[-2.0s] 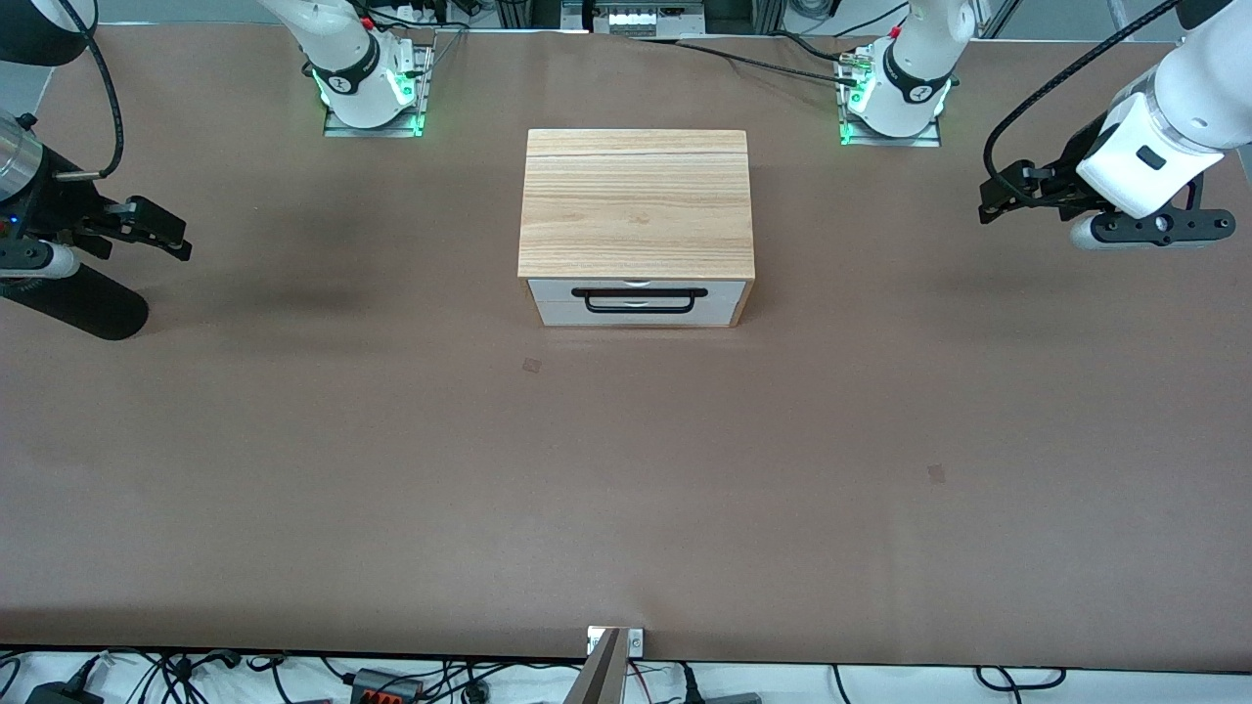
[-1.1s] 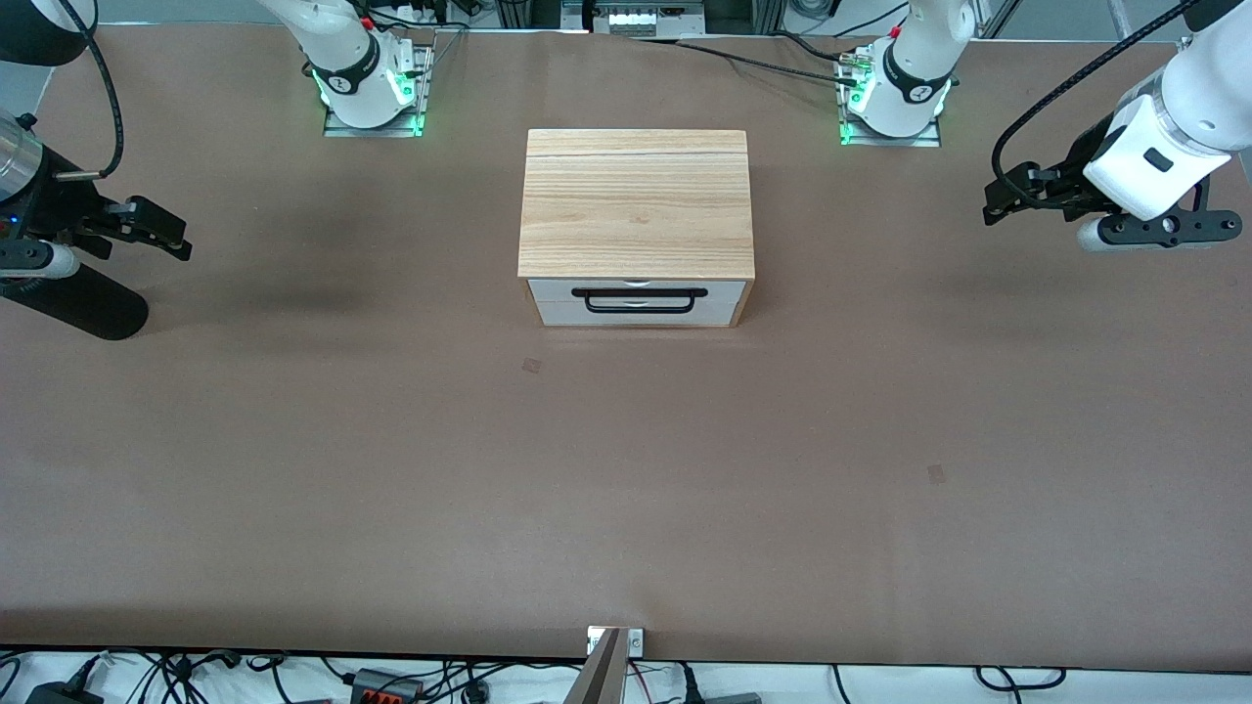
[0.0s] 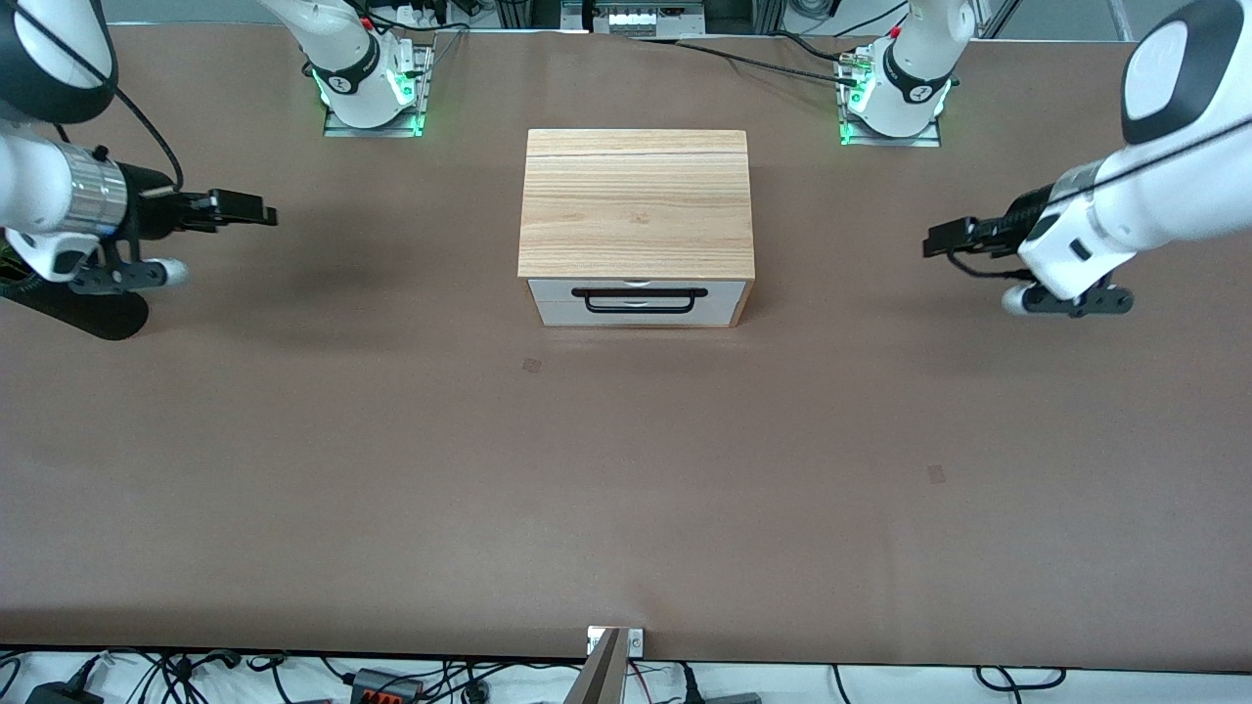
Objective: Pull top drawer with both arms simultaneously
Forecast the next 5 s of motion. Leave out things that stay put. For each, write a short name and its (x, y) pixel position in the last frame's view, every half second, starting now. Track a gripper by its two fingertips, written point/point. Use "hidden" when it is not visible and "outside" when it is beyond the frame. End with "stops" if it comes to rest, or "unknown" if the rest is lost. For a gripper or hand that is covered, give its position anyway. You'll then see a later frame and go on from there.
robot's left gripper: (925, 249)/(987, 251) (831, 291)/(883, 297) (756, 323)/(799, 327) (707, 345)/(734, 358) (694, 348)/(710, 359) (690, 314)/(695, 323) (685, 298)/(686, 309) (674, 295)/(675, 304) stops
robot's right gripper: (218, 225)/(272, 218) (345, 275)/(371, 265) (443, 332)/(454, 312) (538, 343)/(539, 326) (595, 335)/(594, 317) (599, 328)/(599, 312) (606, 321)/(606, 310) (608, 316)/(608, 308) stops

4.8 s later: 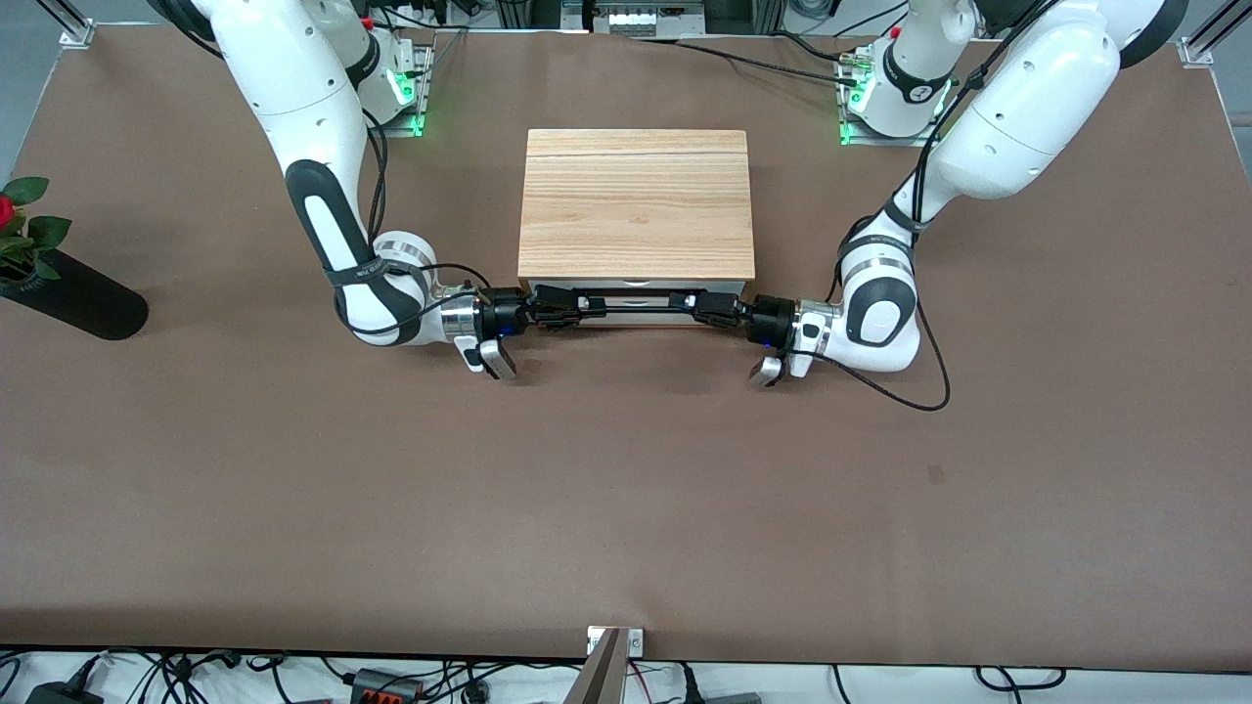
white-fronted wooden drawer with black handle: (636, 293) (636, 294) (636, 295) (636, 298) (636, 303) (635, 309) (634, 315) stops
robot's left gripper: (669, 301)/(668, 304) (668, 302)/(667, 304) (667, 304)/(667, 306) (667, 310)/(667, 312) (667, 320)/(667, 322) (667, 337)/(666, 339) (667, 348)/(666, 351) (671, 355)/(671, 359) (680, 363)/(679, 371) (698, 378)/(698, 390) (725, 391)/(725, 409)
robot's right gripper: (607, 309)/(606, 305) (607, 309)/(606, 305) (606, 311)/(605, 307) (606, 317)/(605, 313) (605, 327)/(604, 323) (604, 344)/(603, 340) (603, 356)/(603, 351) (598, 362)/(598, 357) (577, 381)/(575, 361) (566, 385)/(569, 359) (479, 390)/(509, 365)

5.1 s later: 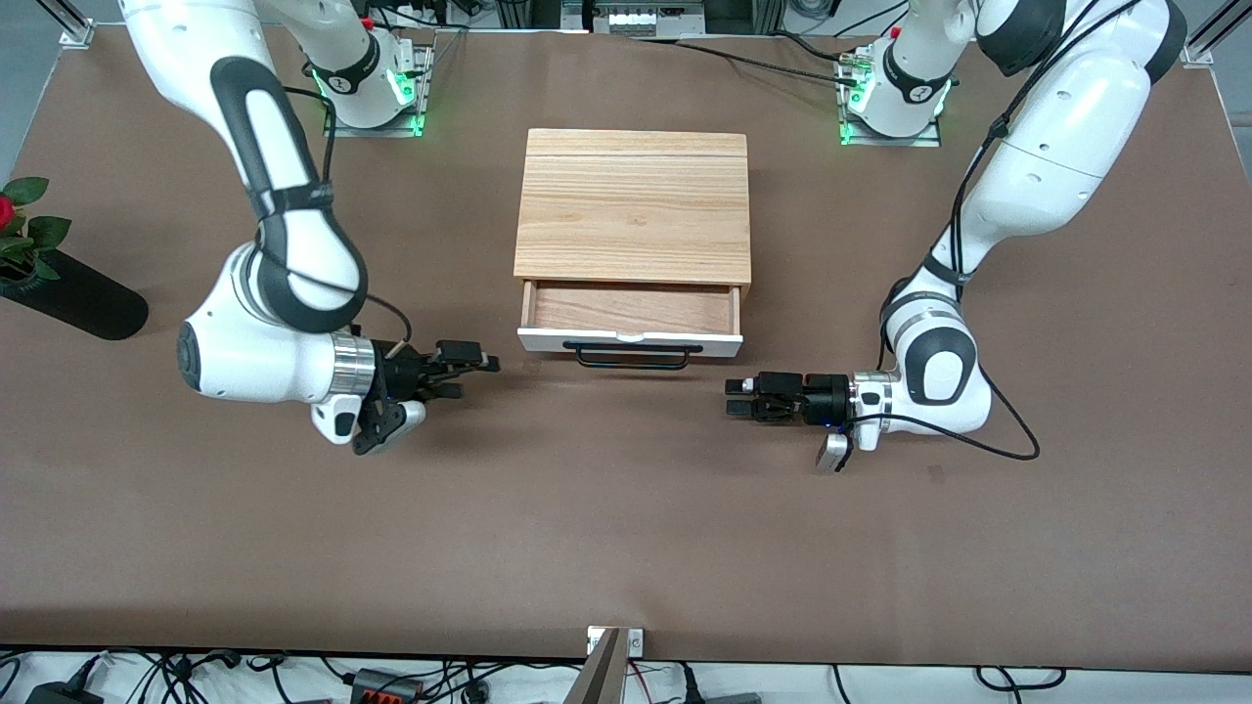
robot's left gripper: (725, 389)/(725, 408) (765, 388)/(779, 416) (813, 366)/(847, 399) (881, 341)/(935, 370) (955, 296)/(1029, 309) (979, 262)/(1059, 262) (970, 244)/(1047, 241) (977, 231)/(1049, 228) (976, 224)/(1048, 223) (981, 228)/(1052, 227) (985, 231)/(1056, 230)
robot's right gripper: (464, 391)/(498, 366) (386, 357)/(442, 341) (301, 349)/(368, 340) (185, 271)/(268, 271) (138, 283)/(214, 286) (133, 266)/(204, 268) (80, 236)/(156, 242) stops

